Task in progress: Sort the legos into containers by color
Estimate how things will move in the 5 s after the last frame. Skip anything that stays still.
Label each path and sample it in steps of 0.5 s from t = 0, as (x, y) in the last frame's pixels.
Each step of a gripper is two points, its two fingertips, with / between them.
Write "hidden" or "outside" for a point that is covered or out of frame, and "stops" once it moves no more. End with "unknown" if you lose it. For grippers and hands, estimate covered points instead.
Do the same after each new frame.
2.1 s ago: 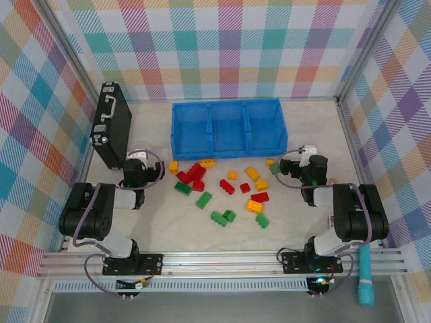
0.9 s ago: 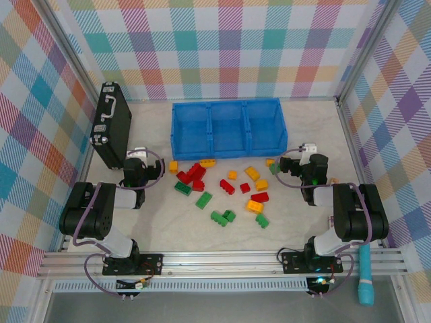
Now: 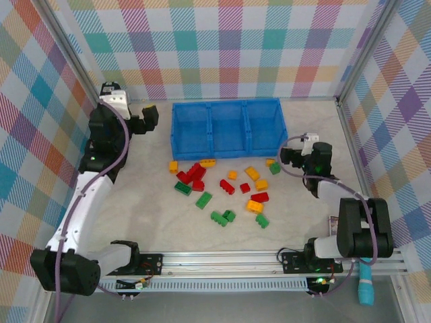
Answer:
small green brick: (274, 168) hidden hidden hidden hidden hidden hidden (266, 139) stops
robot's left gripper: (124, 108)/(151, 107) (126, 133)/(153, 136) (128, 138)/(155, 141) (128, 138)/(155, 141) stops
robot's right gripper: (285, 149)/(306, 148) (270, 160)/(290, 159) (267, 167)/(284, 166) (270, 169)/(278, 168) (272, 145)/(279, 144) (266, 138)/(272, 137) (263, 141)/(274, 139) (267, 168)/(282, 168) (264, 168)/(280, 167) (265, 161)/(274, 160) (267, 165)/(273, 164)

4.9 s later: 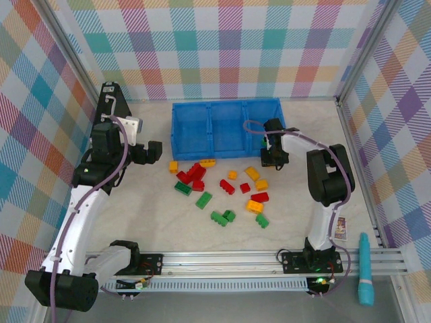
small yellow brick: (270, 162) hidden hidden hidden (222, 140) (222, 140) (222, 140) (222, 140) (222, 140) (222, 143) (223, 145)
long yellow brick: (252, 173) (252, 173) (252, 173) (252, 173) (252, 173) (251, 169) (249, 162) (248, 155) hidden (232, 134) (232, 131)
robot's right gripper: (266, 165)/(273, 164) (253, 137)/(260, 135) (225, 129)/(230, 125) (219, 136)/(228, 130) (238, 149)/(249, 143) (247, 174)/(258, 170) (247, 176)/(254, 173) (244, 155)/(249, 153) (230, 128)/(236, 125) (224, 132)/(233, 127) (242, 141)/(254, 137)

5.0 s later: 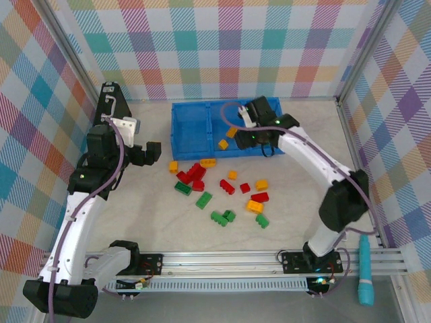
medium yellow brick: (261, 184) (261, 184) (261, 184) hidden hidden hidden hidden (229, 141) stops
robot's left gripper: (130, 138)/(157, 143) (131, 139)/(158, 144) (132, 139)/(158, 144) (133, 139)/(159, 144) (133, 139)/(159, 144) (134, 140)/(160, 145) (136, 141)/(161, 145) (138, 143)/(163, 144) (141, 150)/(164, 151) stops
robot's right gripper: (241, 141)/(254, 136) (256, 185)/(273, 181) (254, 192)/(270, 189) (256, 185)/(265, 184) (245, 144)/(253, 141) (232, 135)/(240, 131) (225, 136)/(237, 130) (234, 148)/(248, 141) (250, 201)/(264, 196) (257, 223)/(272, 222) (261, 227)/(268, 226)

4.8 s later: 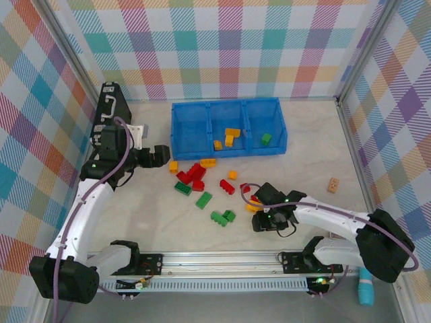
robot's right gripper: (257, 227)/(268, 226) (259, 211)/(265, 210) (265, 152)/(271, 151) (257, 133)/(264, 132) (258, 134)/(268, 134) (258, 177)/(272, 179) (255, 200)/(268, 210) (248, 201)/(261, 211) (251, 206)/(257, 211) (239, 173)/(247, 173) (225, 137)/(231, 135)

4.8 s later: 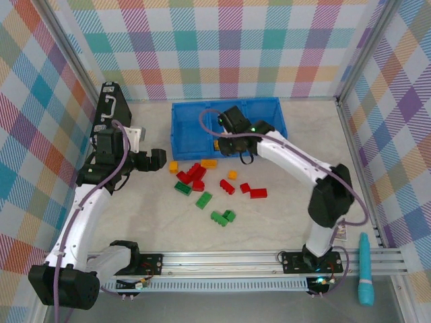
long green brick: (219, 219) (219, 219) (219, 219) (219, 219) (219, 219) hidden hidden hidden hidden (260, 133) (261, 141)
robot's left gripper: (138, 152)/(162, 154) (140, 153)/(163, 154) (139, 153)/(163, 154) (139, 153)/(162, 154) (140, 153)/(163, 154) (148, 152)/(169, 154) (151, 133)/(172, 138) (159, 119)/(181, 127) (166, 121)/(187, 130) (178, 125)/(195, 137) (188, 143)/(205, 157)
robot's right gripper: (225, 146)/(232, 144) (221, 133)/(228, 131) (222, 136)/(233, 132) (230, 185)/(241, 177) (219, 225)/(229, 211) (210, 228)/(218, 213) (214, 225)/(218, 216) (220, 203)/(223, 198) (252, 138)/(257, 135) (257, 127)/(262, 126) (254, 127)/(263, 125)

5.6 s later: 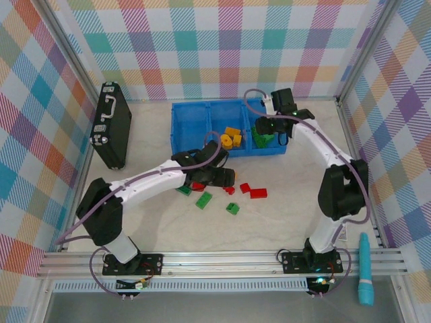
long red brick: (227, 186) (227, 186) (227, 186) hidden hidden hidden hidden hidden (187, 122) stops
robot's left gripper: (210, 177)/(229, 179) (216, 186)/(232, 186) (224, 188)/(234, 188) (222, 191)/(226, 191) (203, 133)/(208, 134) (185, 119)/(190, 119) (186, 124)/(197, 123) (217, 128)/(233, 139) (249, 163)/(261, 184) (255, 174)/(266, 195) (256, 183)/(262, 196)
robot's right gripper: (260, 127)/(271, 124) (261, 135)/(278, 132) (262, 147)/(283, 141) (262, 150)/(284, 144) (261, 152)/(282, 147) (261, 152)/(282, 147) (261, 151)/(282, 146) (261, 151)/(283, 146) (264, 146)/(286, 141) (265, 150)/(287, 144) (267, 151)/(289, 144)

